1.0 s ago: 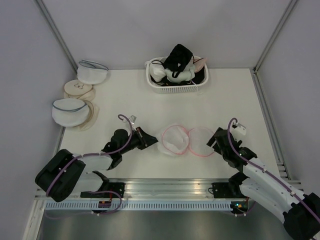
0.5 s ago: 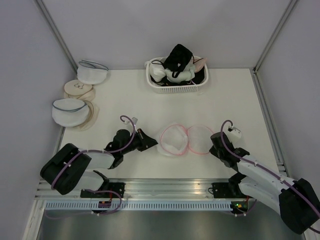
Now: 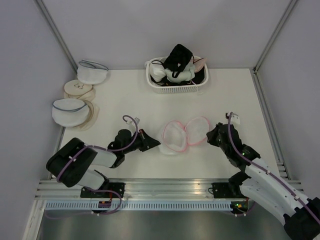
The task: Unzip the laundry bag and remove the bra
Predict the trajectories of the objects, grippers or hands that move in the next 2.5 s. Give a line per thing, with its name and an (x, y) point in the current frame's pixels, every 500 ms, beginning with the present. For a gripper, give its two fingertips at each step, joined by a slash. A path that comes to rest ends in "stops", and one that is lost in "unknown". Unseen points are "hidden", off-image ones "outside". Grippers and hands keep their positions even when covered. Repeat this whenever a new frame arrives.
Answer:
white mesh laundry bag with pink trim: (183, 136) (177, 139) (177, 142) stops
robot's left gripper: (160, 142)/(160, 142) (164, 142)/(164, 142) (162, 144)/(168, 140) (151, 141)/(160, 135) (152, 141)/(161, 137) (157, 138)/(167, 138)
robot's right gripper: (207, 134)/(207, 134) (177, 143)/(177, 143) (171, 145)/(171, 145) (172, 145)/(172, 145) (171, 144)/(181, 135) (185, 127)/(200, 122)

